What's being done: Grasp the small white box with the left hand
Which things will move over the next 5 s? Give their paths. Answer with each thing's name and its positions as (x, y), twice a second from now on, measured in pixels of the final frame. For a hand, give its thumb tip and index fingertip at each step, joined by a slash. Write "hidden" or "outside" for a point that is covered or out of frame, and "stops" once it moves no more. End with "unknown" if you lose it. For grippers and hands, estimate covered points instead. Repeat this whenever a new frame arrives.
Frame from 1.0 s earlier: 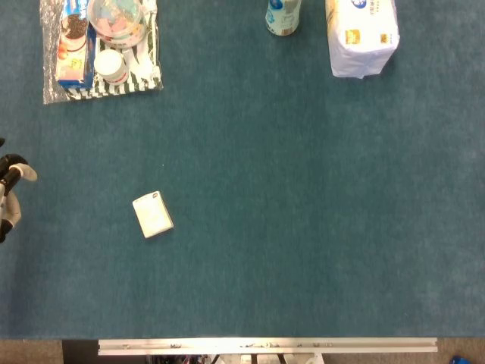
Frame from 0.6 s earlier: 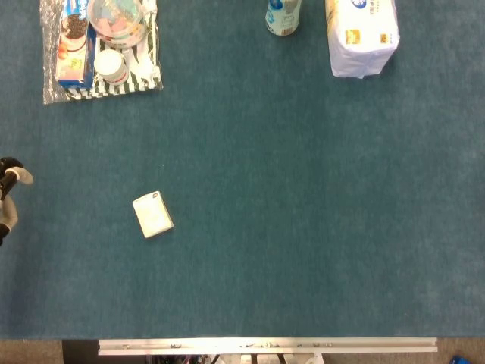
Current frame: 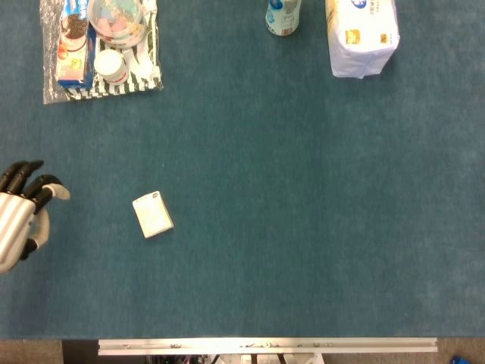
small white box: (153, 215) (153, 215) (153, 215) (153, 215) (153, 215) (153, 215) (153, 215) (149, 217) (143, 221) stops
left hand: (42, 210)/(67, 197) (77, 221)/(101, 200) (96, 230)/(125, 193) (105, 235)/(143, 197) (111, 236)/(151, 200) (120, 236)/(161, 202) (128, 237)/(169, 203) (131, 236)/(166, 207) (132, 235)/(161, 211) (133, 237)/(164, 211) (133, 238)/(166, 211)

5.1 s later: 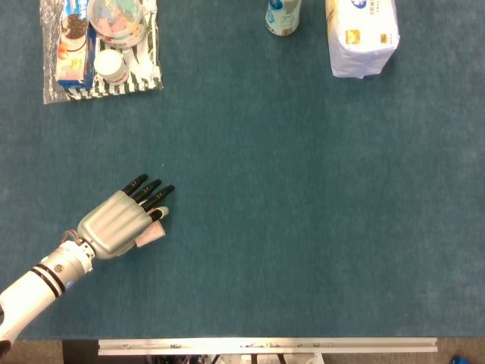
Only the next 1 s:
left hand: (133, 238)/(166, 212) (129, 240)/(156, 217) (134, 233)/(166, 197)

